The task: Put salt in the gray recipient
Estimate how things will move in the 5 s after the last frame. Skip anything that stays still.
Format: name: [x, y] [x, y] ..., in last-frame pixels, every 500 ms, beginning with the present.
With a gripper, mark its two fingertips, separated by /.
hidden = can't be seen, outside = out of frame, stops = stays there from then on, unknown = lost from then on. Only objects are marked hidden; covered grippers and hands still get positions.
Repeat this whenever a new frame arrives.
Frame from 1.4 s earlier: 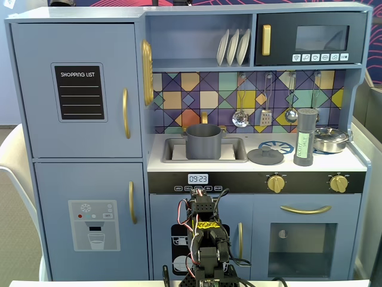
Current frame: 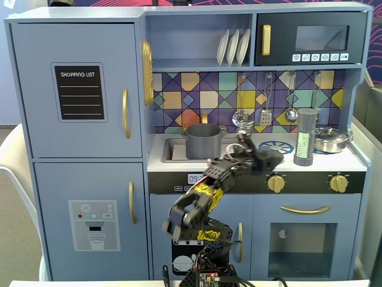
gray salt shaker with green label: [305, 137] [305, 137] [305, 137] [305, 136] [305, 129] [269, 107] [216, 94] [195, 95] [192, 96] [189, 95] [188, 95]
black robot gripper: [267, 154]/[283, 155] [277, 143]/[298, 139] [289, 141]/[309, 139] [298, 135]/[319, 133] [298, 127]/[318, 127] [263, 101]/[275, 112] [220, 87]/[215, 104] [205, 89]/[192, 105] [203, 91]/[188, 106] [200, 91]/[183, 105] [198, 90]/[182, 104]

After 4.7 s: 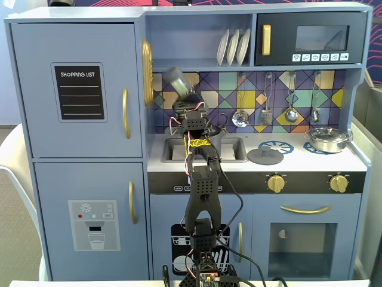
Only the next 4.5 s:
gray salt shaker with green label: [186, 91] [189, 97] [233, 81] [281, 104] [300, 130] [302, 137] stops
black robot gripper: [196, 88]/[180, 102] [199, 92]/[183, 106] [228, 71]/[238, 90] [271, 103]/[292, 99] [291, 127]/[313, 123] [294, 135]/[315, 131] [292, 138]/[312, 135] [265, 157]/[280, 155] [232, 180]/[241, 179] [205, 198]/[210, 198]

